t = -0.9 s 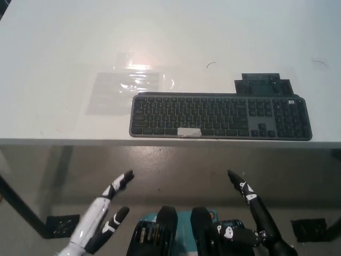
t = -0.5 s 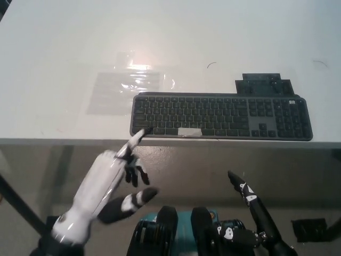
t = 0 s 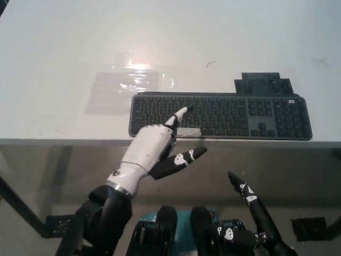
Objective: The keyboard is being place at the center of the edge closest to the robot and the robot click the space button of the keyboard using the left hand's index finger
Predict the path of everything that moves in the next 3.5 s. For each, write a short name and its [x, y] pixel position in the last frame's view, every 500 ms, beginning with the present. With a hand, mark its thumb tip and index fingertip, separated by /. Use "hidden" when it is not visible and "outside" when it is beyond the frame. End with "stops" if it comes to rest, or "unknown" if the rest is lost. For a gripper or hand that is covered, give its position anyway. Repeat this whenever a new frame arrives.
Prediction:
left robot hand: [206, 149]/[192, 107] [206, 154]/[190, 126] [209, 155]/[192, 127] [212, 158]/[193, 127] [213, 171]/[197, 137] [210, 185]/[198, 143] [173, 196]/[169, 148] [132, 191]/[133, 171]

